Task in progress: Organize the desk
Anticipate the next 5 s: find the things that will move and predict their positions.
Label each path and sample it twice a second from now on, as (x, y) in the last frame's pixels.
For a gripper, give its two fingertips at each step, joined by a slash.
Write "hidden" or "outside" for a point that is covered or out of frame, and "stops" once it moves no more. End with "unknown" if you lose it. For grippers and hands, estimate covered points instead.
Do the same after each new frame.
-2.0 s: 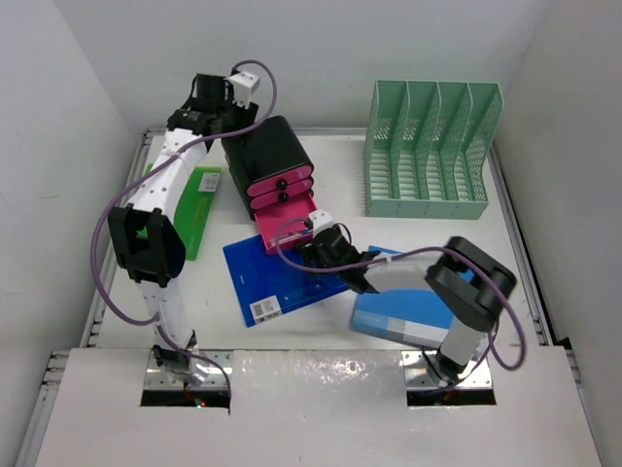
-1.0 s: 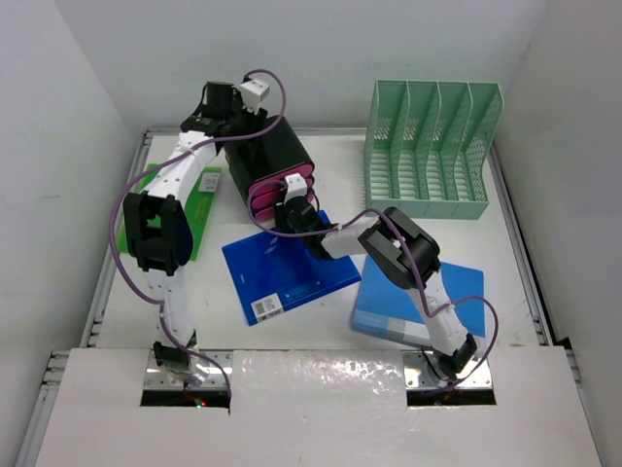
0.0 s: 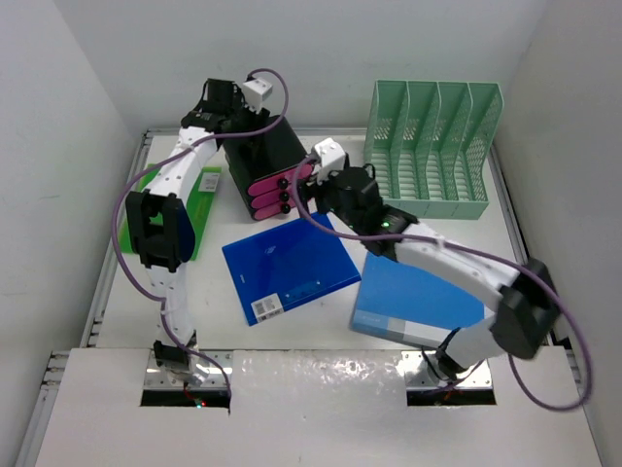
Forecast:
light blue folder: (418, 296) (418, 296) (420, 295) (421, 294) (401, 276) (376, 218) (386, 125) (391, 84) (393, 98) (395, 115) (392, 112)
robot's left gripper: (249, 130)/(262, 138) (242, 145)/(257, 154) (229, 147)/(246, 158) (234, 152)/(250, 163) (239, 162)/(255, 173) (240, 190)/(254, 202) (237, 189)/(252, 202) (235, 185)/(251, 198) (237, 187)/(252, 200) (238, 191)/(252, 204) (251, 206)/(263, 220)
robot's right gripper: (295, 193)/(324, 176) (351, 327)/(369, 297) (382, 336)/(390, 311) (399, 325)/(400, 317) (369, 306)/(371, 302) (376, 274)/(381, 271) (370, 218)/(376, 214) (391, 106)/(398, 104) (393, 106)/(399, 105) (395, 134)/(400, 134) (396, 126)/(401, 125)

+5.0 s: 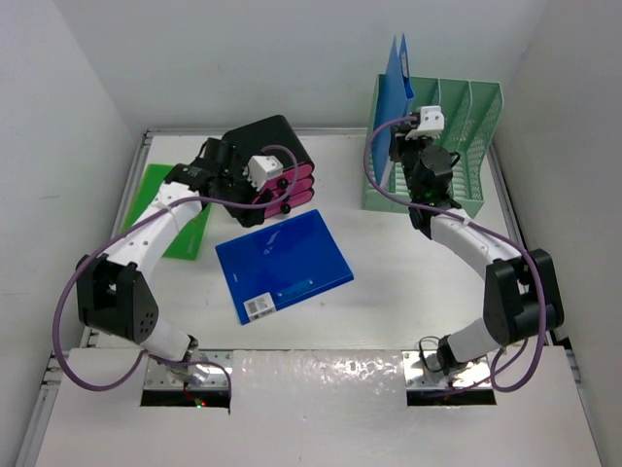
light blue folder: (392, 112) (396, 107) (396, 111) (395, 114) (392, 108) (390, 100) (391, 98) (386, 105) (393, 99) (399, 119) (402, 138)
mint green file rack: (430, 145) (430, 142) (430, 141) (430, 139) (430, 137) (430, 135) (431, 134) (431, 134) (430, 132) (425, 144) (424, 155)
robot's left gripper: (252, 206)/(263, 221) (254, 211)/(265, 225) (254, 213)/(265, 227) (253, 214)/(264, 228) (253, 215)/(263, 229) (252, 216)/(262, 231) (252, 222)/(261, 236) stops
robot's right gripper: (395, 125)/(401, 125) (401, 121)/(406, 121) (398, 116)/(403, 116) (400, 117)/(405, 117) (406, 99)/(410, 100) (395, 103)/(399, 104) (397, 108)/(401, 109) (382, 127)/(396, 128) (388, 136)/(392, 137) (394, 157)/(398, 158) (399, 173)/(403, 173)

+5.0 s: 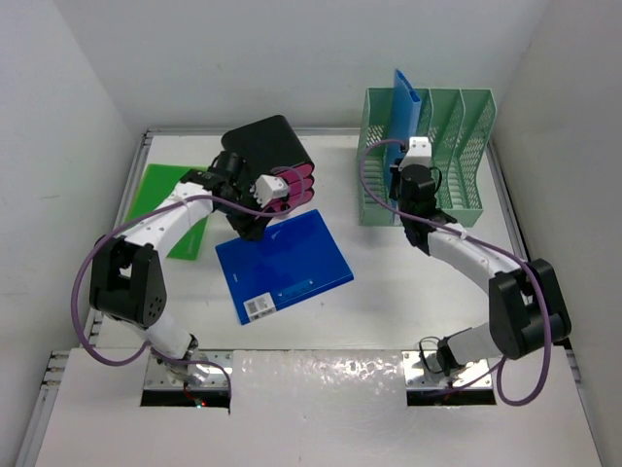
light blue folder: (402, 138) (405, 114) (402, 95) (393, 85) (383, 110) (377, 132) (377, 138) stops
robot's left gripper: (253, 224)/(262, 239) (253, 220)/(263, 235) (255, 212)/(264, 227) (258, 212)/(267, 227) (258, 213)/(267, 228) (262, 227)/(270, 242) (266, 228)/(273, 243) (263, 257)/(270, 272) (263, 264)/(270, 281) (268, 276)/(274, 295) (271, 287)/(274, 308)
robot's right gripper: (399, 173)/(403, 173) (399, 150)/(404, 150) (399, 132)/(404, 132) (387, 136)/(391, 136) (380, 157)/(384, 157) (375, 169)/(397, 168) (375, 186)/(409, 187) (347, 264)/(371, 259) (336, 278)/(353, 273) (332, 276)/(343, 273) (334, 279)/(338, 279)

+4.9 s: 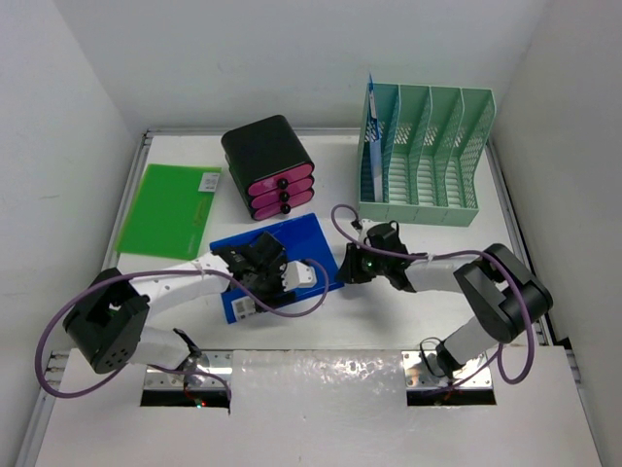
light blue folder: (373, 141) (373, 141) (373, 141) (373, 141) (373, 141) (374, 141) (370, 138) (362, 134) (358, 133) stops
dark blue folder: (276, 268) (271, 269) (269, 264) (271, 262) (289, 258) (313, 235) (320, 202) (321, 183) (316, 177) (326, 185) (366, 215)
robot's left gripper: (272, 286)/(275, 307) (272, 286)/(275, 307) (287, 282)/(288, 317) (285, 274)/(289, 294) (301, 278)/(302, 284) (328, 230)/(332, 235) (311, 174)/(317, 177) (306, 170)/(312, 171) (301, 168)/(307, 168) (302, 178)/(321, 179) (302, 168)/(334, 188)
robot's right gripper: (335, 277)/(339, 277) (330, 284)/(331, 284) (328, 278)/(329, 278) (326, 277)/(327, 277) (336, 268)/(346, 267) (382, 238)/(407, 237) (345, 227)/(370, 219) (275, 227)/(302, 211) (283, 195)/(312, 188) (316, 204)/(322, 202) (363, 231)/(369, 229)

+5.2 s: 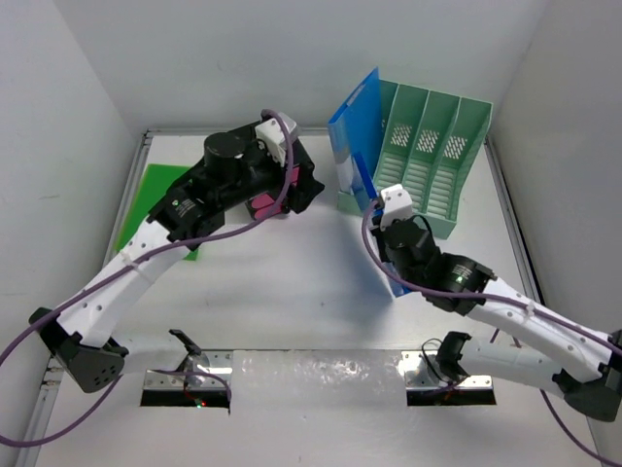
dark blue folder: (380, 226) (362, 231) (356, 237) (350, 239) (343, 238) (337, 231) (346, 231) (367, 197) (392, 139) (406, 117) (409, 123)
robot's left gripper: (294, 159)/(325, 186) (295, 182)/(300, 227) (287, 185)/(290, 228) (274, 180)/(276, 224) (286, 209)/(286, 212) (284, 215)/(284, 218) (286, 197)/(284, 232) (254, 153)/(276, 190) (242, 153)/(271, 184) (248, 156)/(275, 185) (249, 160)/(276, 189)
robot's right gripper: (378, 229)/(383, 227) (361, 233)/(365, 229) (355, 239)/(359, 234) (348, 244)/(351, 239) (340, 246)/(342, 241) (313, 239)/(324, 215) (315, 232)/(318, 226) (346, 200)/(351, 195) (394, 137)/(402, 135) (411, 105)/(418, 106) (418, 104)/(424, 105)

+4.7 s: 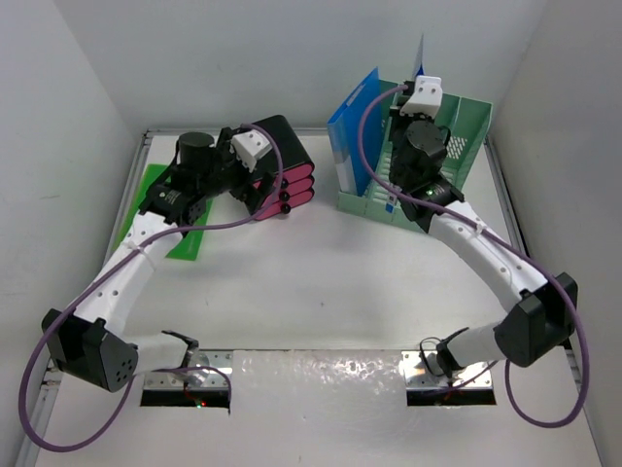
light blue folder: (355, 131) (355, 131) (355, 130) (361, 134) (371, 141) (383, 148) stops
dark blue folder: (408, 122) (409, 125) (404, 122) (415, 132) (430, 140) (440, 139) stops
mint green file rack: (414, 156) (414, 156) (413, 154) (418, 154) (427, 156) (436, 158) stops
robot's left gripper: (248, 158)/(275, 188) (250, 161)/(276, 189) (253, 165)/(278, 193) (255, 167)/(279, 194) (257, 167)/(281, 195) (257, 169)/(280, 196) (227, 148)/(257, 174) (164, 178)/(183, 186) (187, 217)/(211, 227) (197, 221)/(201, 222) (195, 222)/(198, 222)
robot's right gripper: (410, 104)/(416, 105) (410, 111)/(416, 112) (403, 116)/(409, 117) (402, 141)/(408, 141) (447, 156)/(452, 158) (422, 167)/(452, 170) (428, 161)/(466, 168) (412, 190)/(451, 192) (406, 203)/(445, 204) (407, 202)/(446, 203) (395, 207)/(430, 205)

